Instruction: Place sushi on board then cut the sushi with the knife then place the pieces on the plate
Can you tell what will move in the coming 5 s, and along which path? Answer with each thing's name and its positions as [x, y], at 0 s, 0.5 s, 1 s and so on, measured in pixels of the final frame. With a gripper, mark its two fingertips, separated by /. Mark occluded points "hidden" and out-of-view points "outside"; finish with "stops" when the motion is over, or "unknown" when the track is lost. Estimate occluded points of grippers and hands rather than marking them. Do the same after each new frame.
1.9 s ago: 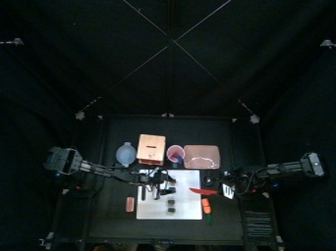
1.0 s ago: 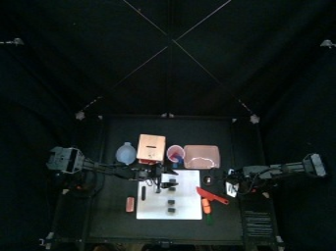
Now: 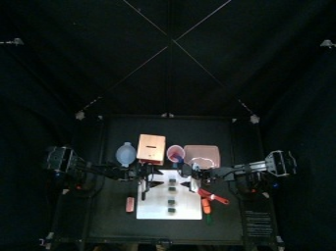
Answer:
sushi roll piece: [172, 182] [172, 182] [175, 181] [178, 179] [182, 174] [189, 163] [193, 157] stops
left gripper: [164, 183]/[163, 174] [160, 184]/[159, 176] [159, 184]/[158, 176] [158, 184]/[158, 176] stops
right gripper: [180, 184]/[182, 174] [171, 185]/[172, 177] [173, 183]/[174, 176] [176, 181]/[177, 175] [180, 175]/[181, 171] [187, 165]/[189, 160] [191, 159]/[195, 154] [189, 163]/[194, 156] [179, 181]/[182, 173] [172, 192]/[173, 184] [174, 190]/[175, 184]

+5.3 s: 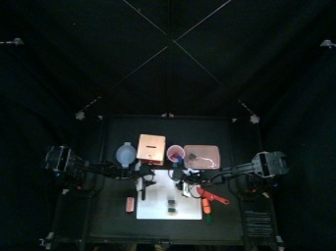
sushi roll piece: [179, 186] [194, 168] [201, 157] [202, 155] hidden hidden hidden [202, 155] stops
sushi roll piece: [171, 203] [171, 203] [171, 203] [171, 203] [171, 203] [171, 203] [171, 203] [171, 203] [176, 195] [183, 186] [198, 168]
right gripper: [177, 188]/[178, 183] [192, 169]/[194, 165] [199, 159]/[202, 155] [199, 157]/[204, 152] [195, 164]/[200, 156] [188, 176]/[191, 169] [180, 189]/[182, 183] [172, 202]/[173, 197] [175, 197]/[176, 192] [181, 187]/[182, 183] [196, 170]/[198, 165]

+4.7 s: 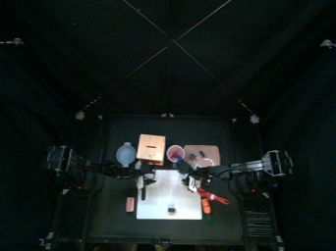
sushi roll piece: [185, 182] [207, 158] [211, 155] stops
sushi roll piece: [172, 211] [172, 211] [172, 211] [172, 211] [172, 211] [172, 211] [172, 211] [172, 211] [171, 209] [184, 188] [200, 166]
right gripper: [183, 183]/[185, 179] [205, 160]/[208, 156] [208, 157]/[212, 153] [200, 170]/[203, 164] [192, 182]/[194, 175] [184, 195]/[185, 186] [174, 210]/[173, 201] [172, 214]/[171, 206] [171, 211]/[170, 206] [181, 189]/[182, 185] [198, 168]/[200, 164]

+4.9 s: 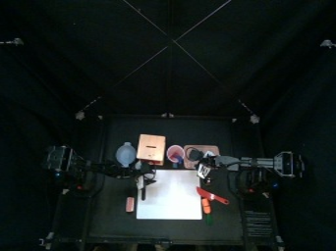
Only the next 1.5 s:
right gripper: [196, 169]/[198, 165] [202, 165]/[205, 160] [203, 166]/[206, 160] [203, 168]/[207, 160]

